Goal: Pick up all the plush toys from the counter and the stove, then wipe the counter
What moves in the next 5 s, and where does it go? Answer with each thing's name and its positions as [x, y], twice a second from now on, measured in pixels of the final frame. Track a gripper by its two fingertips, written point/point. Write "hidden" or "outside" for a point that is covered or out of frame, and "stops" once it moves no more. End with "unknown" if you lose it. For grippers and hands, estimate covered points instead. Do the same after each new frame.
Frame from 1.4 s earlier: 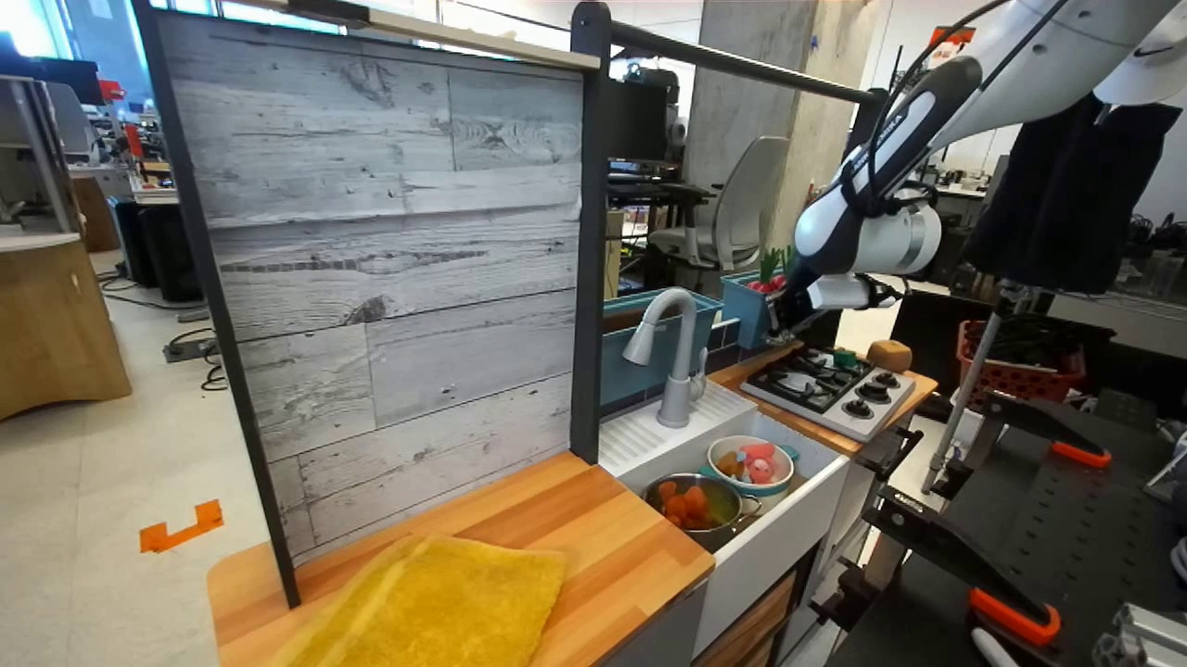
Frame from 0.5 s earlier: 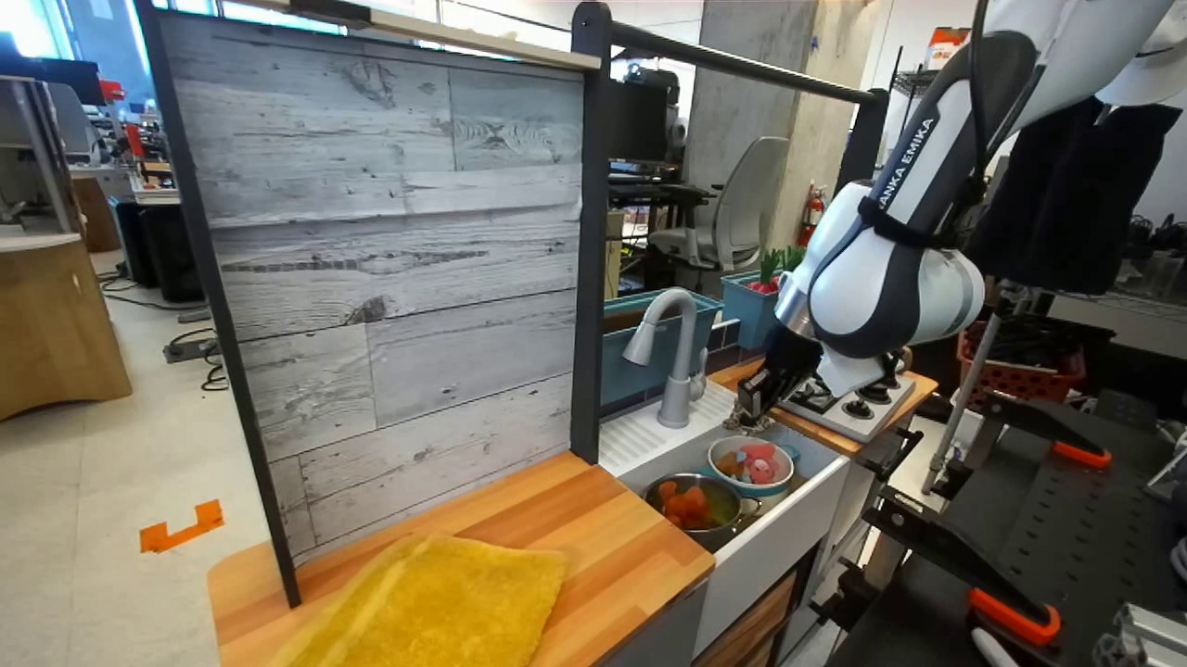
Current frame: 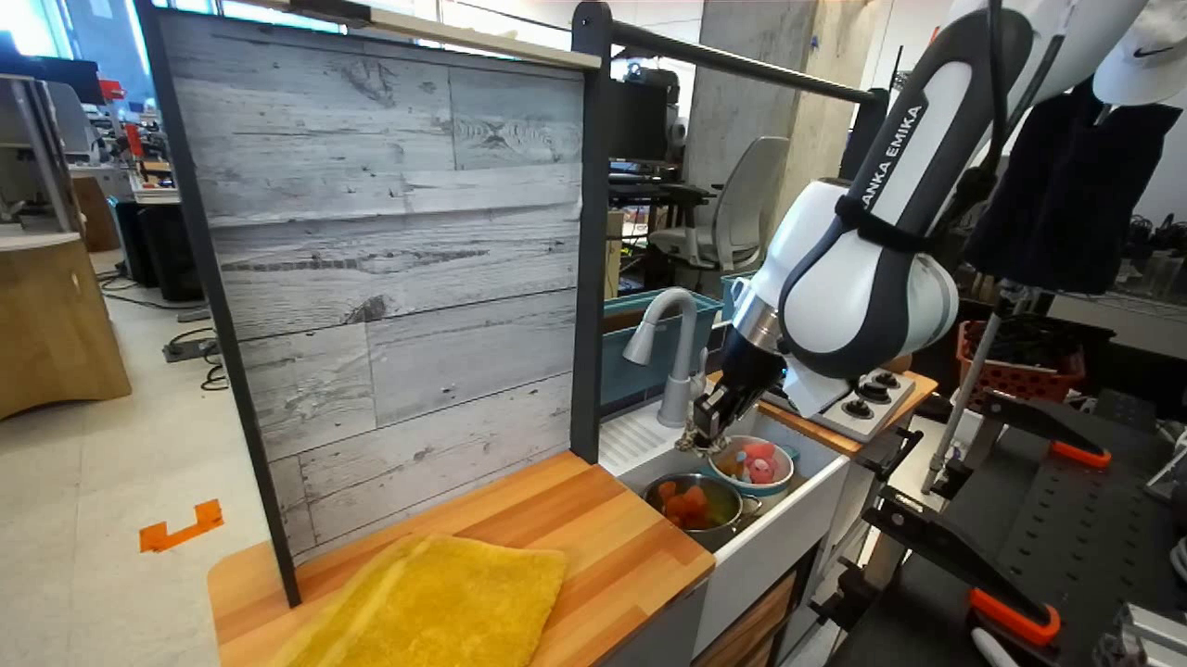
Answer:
spotted plush toy: [699, 439] [704, 457] [709, 476] [714, 493] stops
green plush toy: hidden hidden hidden [846, 359] [846, 359] [845, 358] [830, 344] [814, 329] [797, 323] [770, 388] [757, 448]
gripper: [707, 443]/[701, 447] [728, 434]/[708, 445] [838, 353]/[797, 359] [881, 317]/[834, 321] [876, 341]/[828, 346] [861, 352]/[829, 355] [862, 354]/[839, 357] [849, 335]/[828, 338] [806, 321]/[787, 324] [768, 379]/[752, 385] [755, 459]/[740, 472]

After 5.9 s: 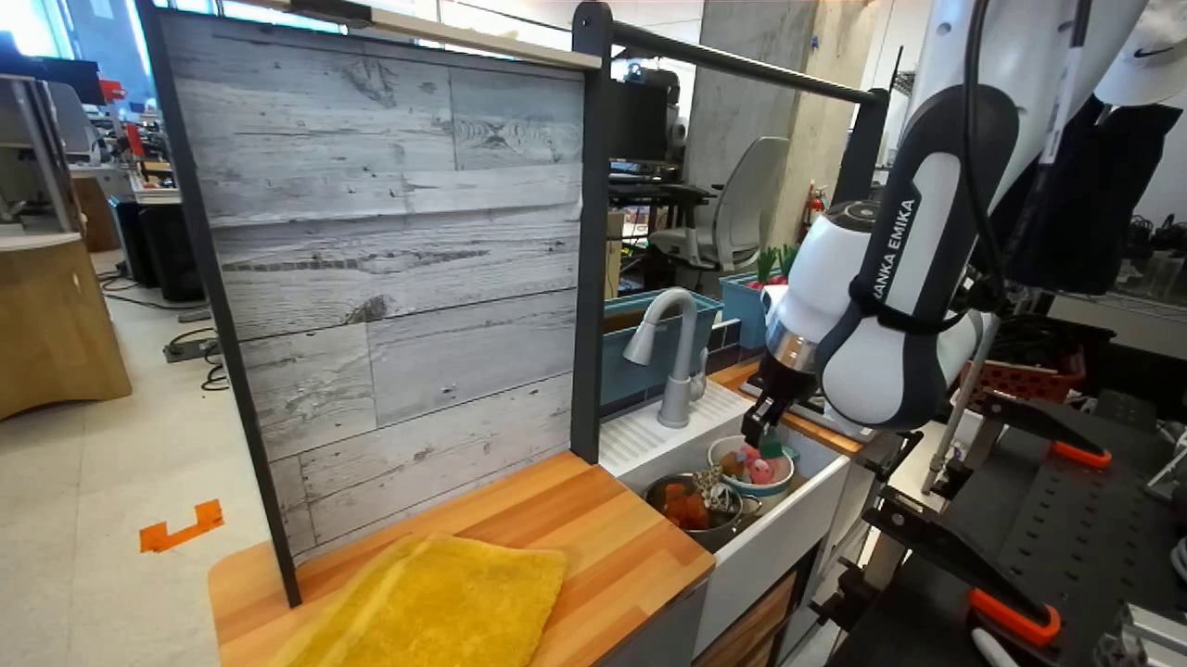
gripper: [770, 424]/[753, 444] [781, 390]/[757, 428] [793, 333]/[788, 365] [821, 309]/[828, 331] [779, 333]/[785, 360] [614, 410]/[564, 440] [592, 452]/[534, 483] [574, 438]/[511, 479] [496, 554]/[410, 620] [491, 580]/[405, 648] [509, 580]/[427, 636]

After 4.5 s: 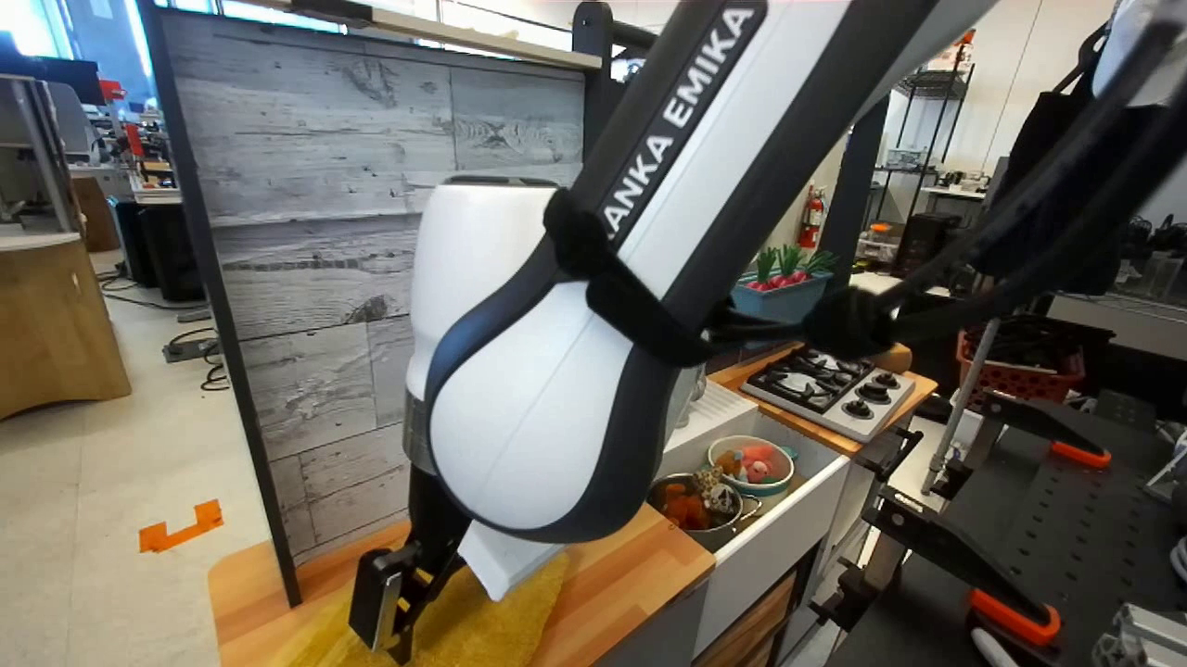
yellow towel: [434, 613] [419, 626] [405, 638] [396, 647] [408, 638] [421, 629] [450, 606] [503, 564] [492, 565] hidden hidden
gripper: [491, 581]/[405, 648] [512, 576]/[430, 630] [514, 566]/[429, 614] [442, 638]/outside [558, 530]/[477, 561] [538, 568]/[450, 607] [462, 622]/outside [557, 527]/[479, 565] [561, 525]/[486, 559] [412, 662]/outside [504, 607]/[407, 645]

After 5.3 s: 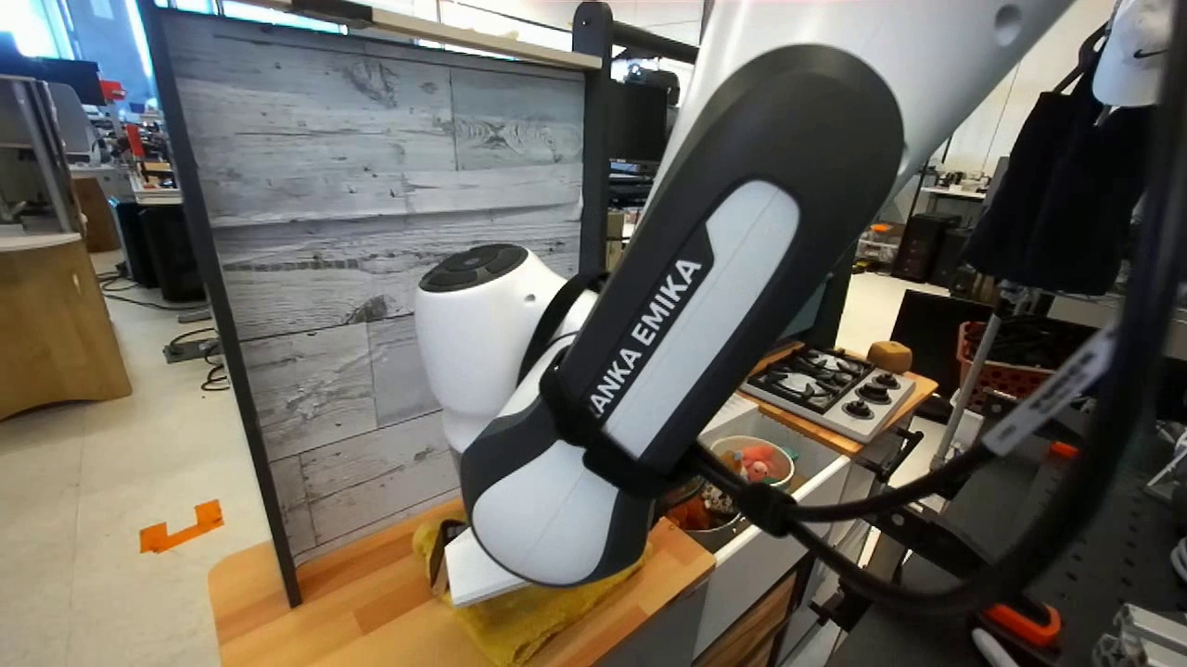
yellow towel: [529, 574] [383, 641] [360, 653] [460, 599] [408, 632] [452, 612] [511, 579] [452, 602] [473, 603] [536, 588] hidden
gripper: [575, 556]/[493, 587] [488, 629]/outside [421, 664]/outside [536, 570]/[449, 592] [481, 621]/[379, 656] [475, 620]/[372, 658] [587, 550]/[506, 575] [487, 598]/[389, 619] [505, 605]/[409, 621] [590, 583]/[504, 603] outside

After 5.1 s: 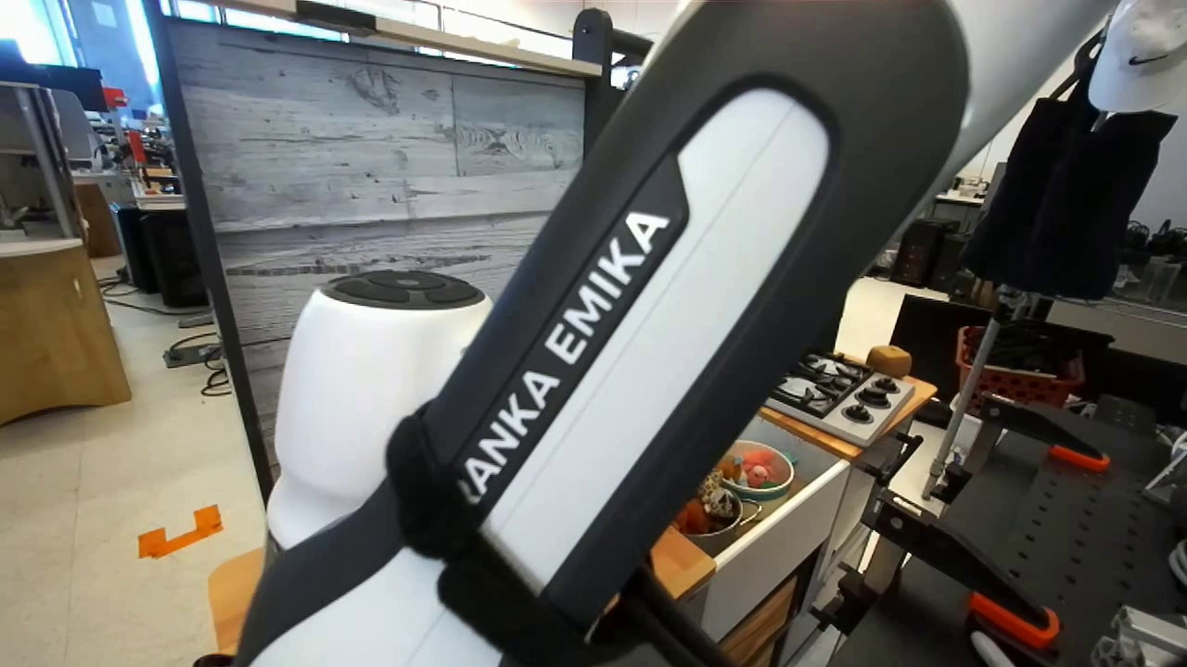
yellow towel: hidden [560, 550] [527, 586] [487, 630] [593, 579] [413, 631] [472, 579] [537, 546] [556, 546] [576, 545] [516, 584]
gripper: outside [572, 545]/[488, 566] [579, 572]/[492, 605] [512, 646]/outside [658, 533]/[584, 571] [490, 611]/[388, 647] [488, 594]/[390, 631] [585, 513]/[511, 536] [444, 644]/outside [606, 547]/[525, 570] [548, 583]/[456, 613]

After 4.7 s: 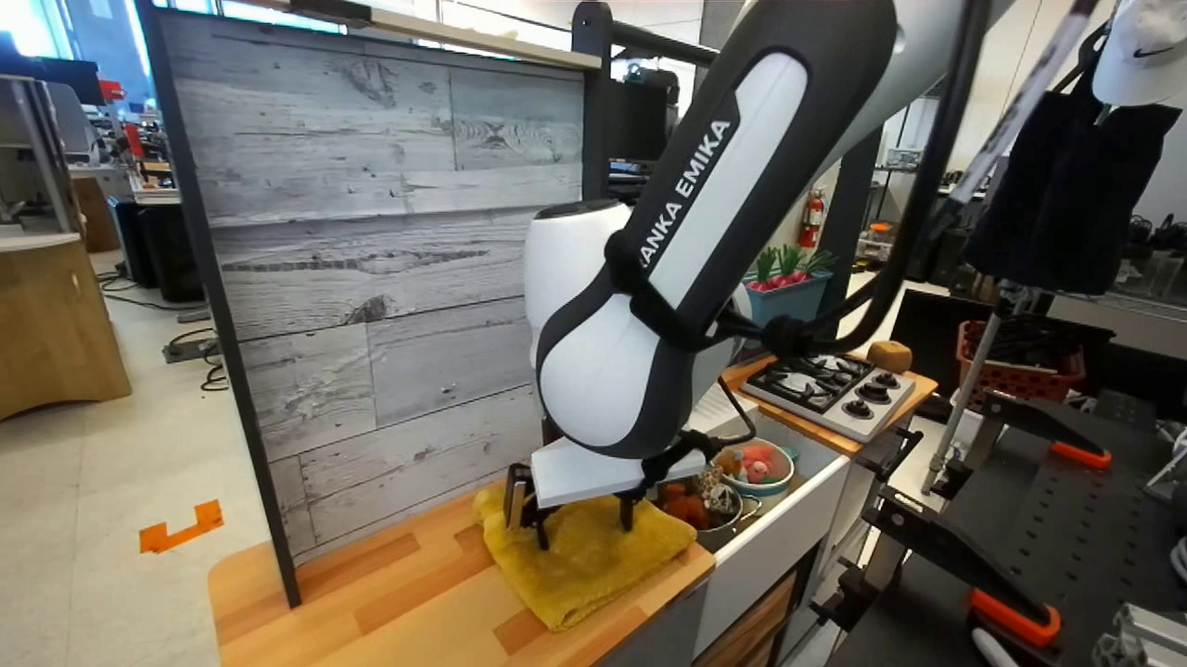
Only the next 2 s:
yellow towel: [582, 545] [483, 604] [466, 612] [531, 570] [440, 624]
gripper: [623, 523]/[547, 544] [489, 644]/outside [545, 581]/[453, 600] [581, 564]/[496, 579] [498, 600]/[394, 628]

